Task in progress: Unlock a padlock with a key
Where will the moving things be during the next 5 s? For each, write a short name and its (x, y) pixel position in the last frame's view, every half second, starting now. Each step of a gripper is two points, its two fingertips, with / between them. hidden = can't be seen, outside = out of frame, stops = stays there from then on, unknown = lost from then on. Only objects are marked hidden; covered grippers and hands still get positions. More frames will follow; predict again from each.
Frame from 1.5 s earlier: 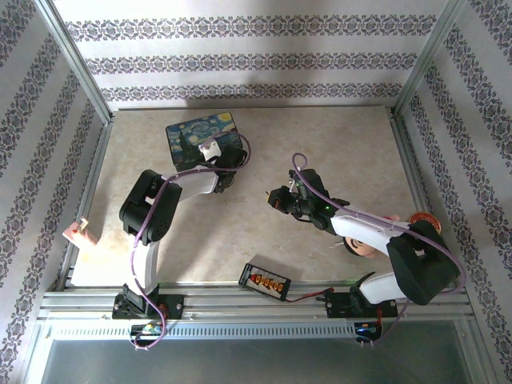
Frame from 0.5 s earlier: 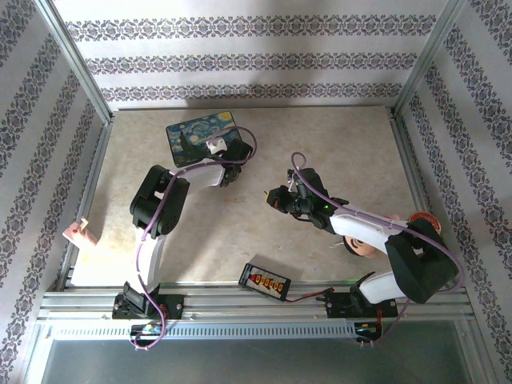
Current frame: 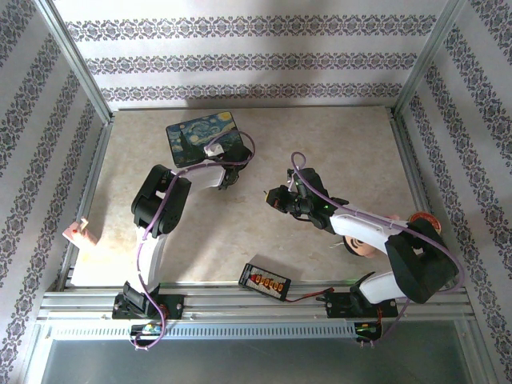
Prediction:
Starry Night tin box: (204, 144) (204, 144) (204, 144) (209, 150) (219, 159) (224, 163) stops
small metal key: (266, 193) (266, 193) (266, 193) (266, 196) (263, 205) (260, 213) (260, 214) (256, 211) (253, 208) stops
robot's left gripper: (212, 173)/(224, 168) (211, 176)/(222, 172) (214, 174)/(220, 172) (218, 181)/(224, 178) (235, 198)/(241, 195) (244, 200)/(249, 196) (246, 199)/(251, 195) stops
robot's right gripper: (267, 195)/(267, 195) (267, 195)/(267, 195) (266, 196)/(266, 196) (267, 198)/(267, 198) (265, 209)/(265, 209) (260, 217)/(260, 217) (261, 212)/(261, 212) (256, 210)/(256, 210) (253, 208)/(253, 208) stops

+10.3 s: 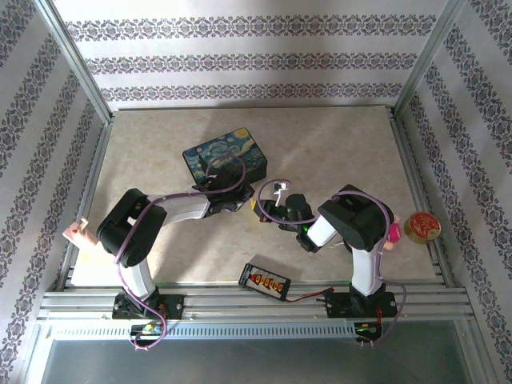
robot's right gripper: (253, 201)/(253, 201) (252, 201)/(254, 201) (256, 205)/(259, 205) (254, 213)/(261, 212) (258, 211)/(264, 210) (259, 205)/(266, 206) (254, 203)/(259, 205) (252, 200)/(256, 201) (254, 198)/(257, 199) (257, 198)/(257, 198) (260, 197)/(260, 197)

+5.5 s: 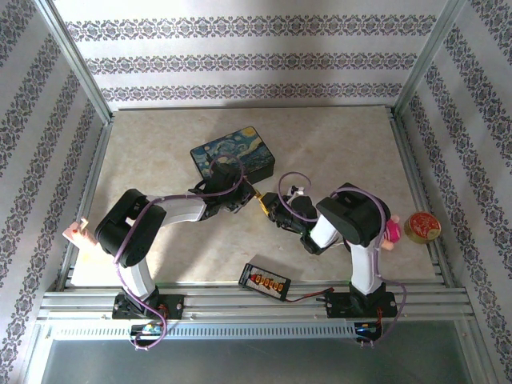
robot's left gripper: (256, 192)/(256, 192) (258, 193)/(258, 193) (258, 193)/(258, 193) (258, 196)/(258, 196) (258, 196)/(258, 196) (258, 196)/(258, 196) (258, 196)/(258, 196) (258, 196)/(258, 196) (258, 196)/(258, 195) (254, 201)/(262, 191) (240, 205)/(256, 188)
robot's right gripper: (260, 195)/(261, 199) (267, 201)/(271, 205) (270, 201)/(275, 201) (264, 206)/(270, 204) (258, 203)/(265, 200) (260, 202)/(264, 200) (261, 202)/(261, 202) (261, 201)/(261, 201) (260, 200)/(260, 200) (260, 196)/(260, 196) (263, 190)/(263, 190)

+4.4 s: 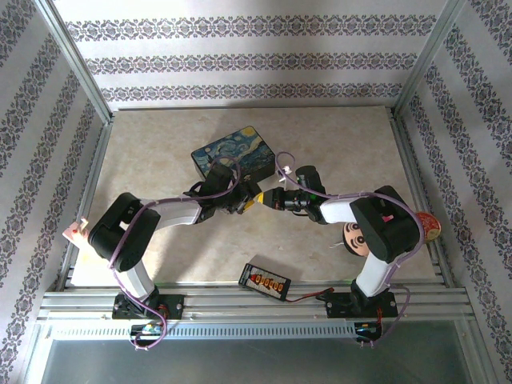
small brass padlock: (254, 190) (258, 185) (260, 181) (261, 180) (263, 183) (264, 186) (261, 190) (258, 198) (253, 199) stops
robot's left gripper: (255, 200)/(262, 191) (242, 206)/(258, 189) (222, 198)/(243, 183) (207, 174)/(234, 165) (204, 171)/(232, 169) (201, 172)/(228, 170) (194, 176)/(222, 174) (187, 185)/(215, 183) (183, 185)/(211, 181) stops
robot's right gripper: (260, 196)/(260, 196) (263, 190)/(263, 190) (264, 185)/(264, 185) (266, 185)/(266, 185) (268, 192)/(268, 192) (266, 191)/(267, 194) (265, 189)/(270, 193) (269, 201)/(276, 203) (259, 200)/(273, 199) (250, 202)/(264, 199) (247, 201)/(260, 198)

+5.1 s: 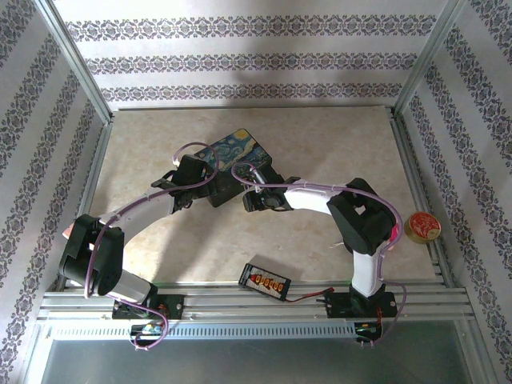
Starry Night tin box: (229, 166) (229, 166) (238, 166) stops
robot's left gripper: (185, 187)/(212, 181) (185, 187)/(212, 181) (192, 180)/(216, 175) (197, 177)/(222, 173) (198, 183)/(220, 179) stops
robot's right gripper: (247, 201)/(260, 198) (251, 201)/(259, 199) (252, 204)/(257, 203) (250, 209)/(255, 208) (247, 209)/(251, 209) (248, 208)/(252, 209) (246, 207)/(250, 209) (245, 205)/(249, 207) stops

